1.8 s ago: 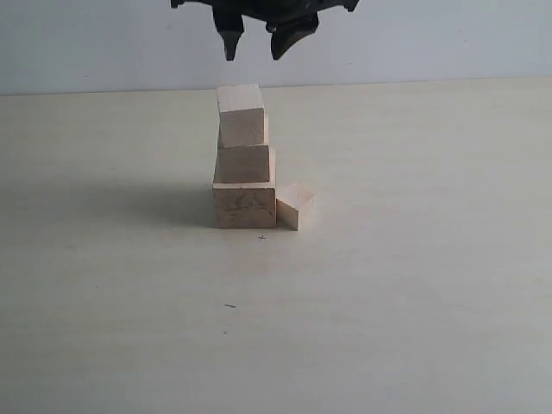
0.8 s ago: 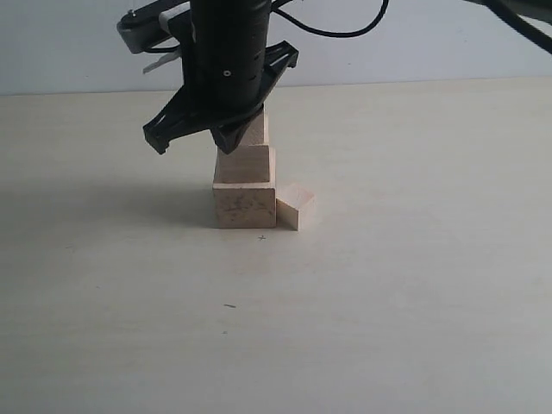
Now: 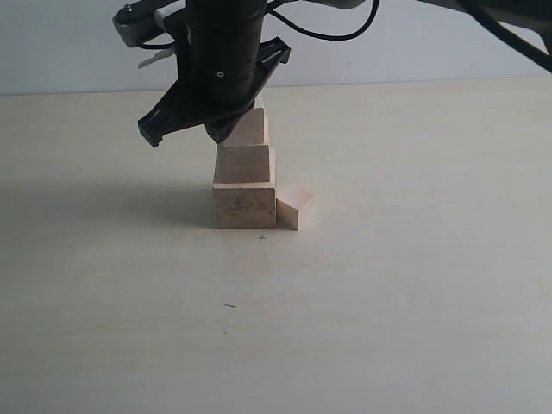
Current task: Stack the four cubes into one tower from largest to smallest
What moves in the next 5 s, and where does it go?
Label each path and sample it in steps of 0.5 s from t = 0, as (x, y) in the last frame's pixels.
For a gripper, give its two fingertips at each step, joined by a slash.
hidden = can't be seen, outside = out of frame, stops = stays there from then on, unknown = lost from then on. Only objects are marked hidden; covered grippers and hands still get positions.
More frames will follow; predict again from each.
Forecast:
left gripper: outside outside outside outside outside outside outside outside (133, 36)/(131, 28) (160, 55)/(159, 46) (211, 89)/(211, 81)
right gripper: (216, 142)/(220, 142) (198, 137)/(202, 137) (246, 115)/(250, 115) (287, 100)/(292, 100) (266, 113)/(272, 114) (283, 95)/(289, 96) (318, 69)/(324, 71) (356, 87)/(363, 88) (337, 101)/(343, 103) (319, 98)/(325, 101) (322, 95)/(328, 97)

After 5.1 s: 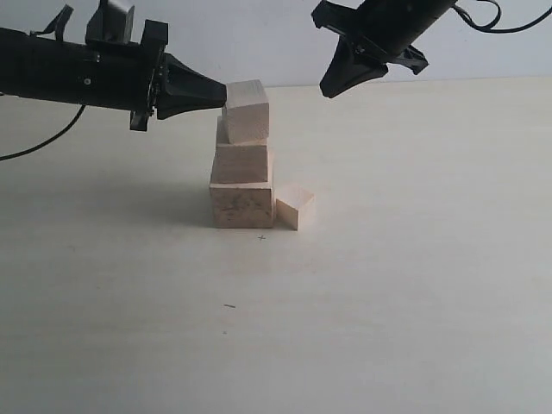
second-smallest wooden cube: (246, 110) (246, 110) (246, 110) (246, 110) (233, 113) (233, 114) (238, 114) (245, 114) (246, 114) (240, 116) (240, 116)
left gripper: (225, 98)/(225, 91) (220, 97)/(220, 89) (199, 99)/(199, 91) (210, 102)/(210, 94) (210, 99)/(210, 91) (209, 109)/(210, 101) (214, 111)/(215, 103) (217, 108)/(217, 100) (202, 106)/(202, 98) (189, 117)/(189, 110) (191, 120)/(191, 112)
right gripper: (323, 94)/(329, 97) (290, 68)/(296, 73) (307, 100)/(314, 103) (275, 111)/(282, 114) (259, 116)/(266, 119) (259, 116)/(266, 119) (265, 117)/(271, 120) (273, 135)/(280, 137) (274, 142)/(280, 145) (266, 140)/(272, 142) (267, 141)/(274, 143)

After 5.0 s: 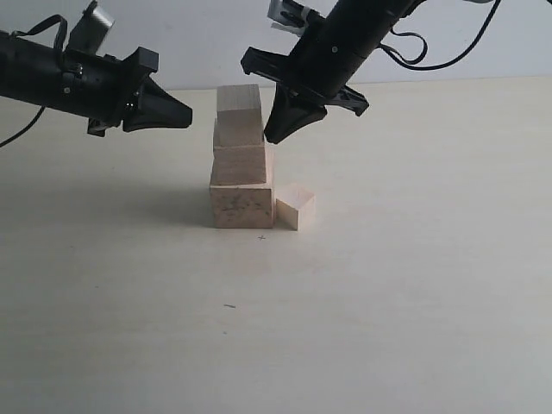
left gripper: (191, 120)/(191, 112) (193, 120)/(193, 112) (202, 114)/(202, 106) (211, 110)/(211, 101) (162, 85)/(162, 78) outside outside outside outside outside outside
right gripper: (267, 141)/(274, 143) (270, 141)/(277, 144) (267, 131)/(273, 133) (263, 120)/(270, 122) (304, 127)/(310, 129) (390, 161)/(395, 161) (342, 180)/(347, 181) (349, 211)/(347, 189) (325, 212)/(333, 193) (288, 205)/(310, 195) (289, 221)/(305, 202)

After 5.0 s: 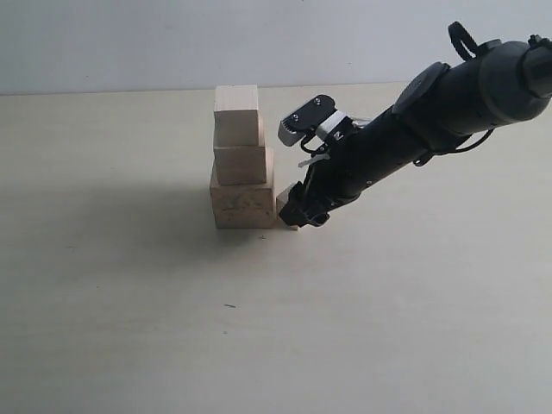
smallest wooden cube: (296, 206) (297, 192) (268, 90) (244, 15) (237, 49) (230, 68) (237, 75) (235, 82) stops
right gripper: (289, 221)/(305, 202) (293, 207)/(305, 186) (263, 98)/(278, 83) (235, 18)/(256, 8) (222, 49)/(257, 45) (211, 67)/(255, 66) (215, 78)/(258, 75) (214, 85)/(257, 83) (213, 85)/(255, 82) (212, 88)/(257, 83) (212, 76)/(265, 71)

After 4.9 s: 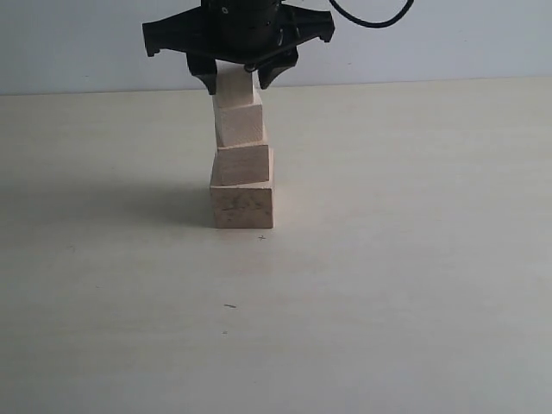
right gripper: (212, 93)/(263, 88) (212, 6)/(273, 5) outside (314, 128)/(320, 130) (279, 156)/(285, 159) (271, 160)/(277, 163) (270, 163)/(277, 166) (342, 111)/(348, 114) outside outside outside

